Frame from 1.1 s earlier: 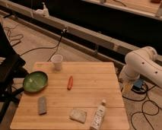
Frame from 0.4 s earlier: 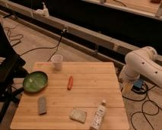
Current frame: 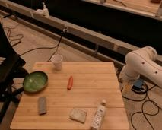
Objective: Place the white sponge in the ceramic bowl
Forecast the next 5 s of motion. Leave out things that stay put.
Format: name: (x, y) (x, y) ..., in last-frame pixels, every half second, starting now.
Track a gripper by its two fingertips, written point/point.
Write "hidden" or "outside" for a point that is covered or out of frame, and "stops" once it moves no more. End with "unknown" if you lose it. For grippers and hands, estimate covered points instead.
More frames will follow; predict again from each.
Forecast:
robot's right gripper: (125, 92)/(121, 77) (125, 92)/(121, 77) (125, 92)/(121, 77) (107, 93)/(105, 78) (96, 96)/(94, 80) (96, 98)/(94, 83) (89, 112)/(86, 96) (77, 118)/(77, 102) (77, 118)/(77, 102) (77, 120)/(77, 104) (75, 122)/(76, 107)

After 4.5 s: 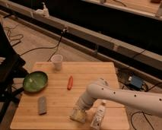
white sponge: (78, 116) (78, 116) (78, 117) (74, 113) (62, 102) (39, 97) (35, 96) (33, 88) (33, 82) (33, 79) (31, 79)
robot's right gripper: (77, 120)/(77, 104) (75, 122)/(76, 107) (75, 121)/(75, 111) (74, 115)/(74, 113) (60, 101)/(60, 100) (35, 98)/(35, 97) (33, 98)/(33, 97) (30, 89)/(29, 88) (31, 82)/(31, 81) (31, 80)/(31, 79) (27, 82)/(27, 75)

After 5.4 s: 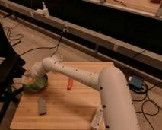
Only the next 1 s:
white sponge: (29, 79) (31, 78) (34, 77)
robot's right gripper: (26, 83)/(26, 74) (28, 82)/(28, 74) (32, 83)/(33, 70)

